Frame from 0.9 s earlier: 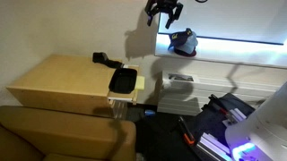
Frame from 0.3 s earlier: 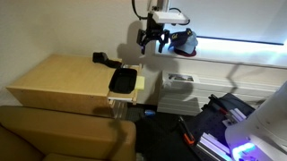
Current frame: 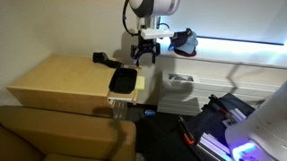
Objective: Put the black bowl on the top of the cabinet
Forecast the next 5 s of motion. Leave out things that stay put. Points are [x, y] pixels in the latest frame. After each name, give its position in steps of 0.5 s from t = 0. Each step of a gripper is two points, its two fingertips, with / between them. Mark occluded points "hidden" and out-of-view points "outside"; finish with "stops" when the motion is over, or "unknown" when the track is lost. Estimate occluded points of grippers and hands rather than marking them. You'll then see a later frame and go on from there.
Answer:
black rectangular bowl: [123, 80] [123, 80] [123, 80] [123, 80] [123, 80] [122, 80] [119, 75] [115, 70] [111, 66] [98, 65] [86, 65]
gripper: [153, 62]/[138, 65] [149, 66]/[135, 67] [143, 73]/[129, 74] [143, 78]/[129, 78] [136, 80]/[122, 79] [135, 81]/[125, 80] [133, 80]/[130, 80] [132, 75]/[131, 75] [120, 57]/[119, 57] [105, 54]/[104, 54] [97, 61]/[96, 60]

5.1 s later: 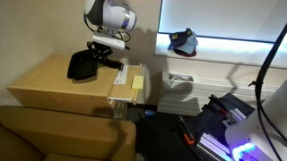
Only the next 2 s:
black rectangular bowl: [83, 65] [81, 71] [84, 75] stops
gripper: [97, 61]/[96, 60] [95, 67]/[94, 67] [100, 76]/[97, 75] [104, 69]/[92, 67] [134, 47]/[118, 50]

